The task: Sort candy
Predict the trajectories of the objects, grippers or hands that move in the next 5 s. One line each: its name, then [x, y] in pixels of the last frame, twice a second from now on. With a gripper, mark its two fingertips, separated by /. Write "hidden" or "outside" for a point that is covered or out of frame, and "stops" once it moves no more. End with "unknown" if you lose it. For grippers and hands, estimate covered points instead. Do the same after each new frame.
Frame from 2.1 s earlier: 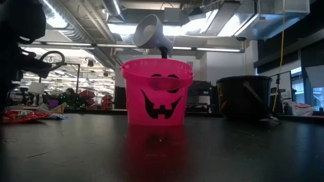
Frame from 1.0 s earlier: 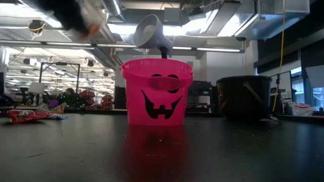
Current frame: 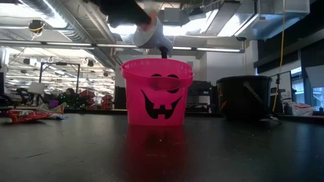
orange candy in clear wrapper: [52, 110] [52, 110] [52, 110] [52, 110] [52, 110] [57, 106] [66, 99] [75, 93] [109, 51] [143, 16] [151, 42]
left gripper: [149, 24]/[151, 20] [136, 32]/[140, 27] [122, 40]/[128, 35] [102, 59]/[108, 54] [70, 93]/[75, 90] [62, 104]/[67, 101] [71, 98]/[75, 96] [80, 92]/[83, 90] [113, 49]/[116, 46] [146, 13]/[148, 10] [153, 40]/[156, 35]

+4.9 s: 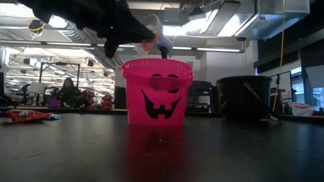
orange candy in clear wrapper: [149, 39] [158, 51] hidden hidden hidden hidden hidden hidden hidden hidden hidden
red candy packet: [28, 116] [28, 116] [28, 116] [28, 116] [28, 116] [30, 114] [33, 112] [53, 88] [98, 27] hidden hidden
left gripper: [153, 39]/[155, 35] [152, 44]/[156, 34] [121, 38]/[125, 21] [43, 75]/[55, 60] [4, 112]/[21, 108] [5, 122]/[18, 117] [9, 123]/[21, 118] [16, 121]/[23, 118] outside outside outside

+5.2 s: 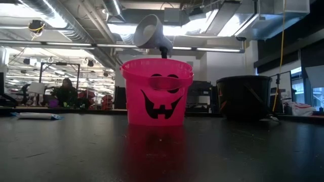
red candy packet: hidden hidden hidden hidden [143, 1] hidden [316, 7] hidden hidden hidden hidden

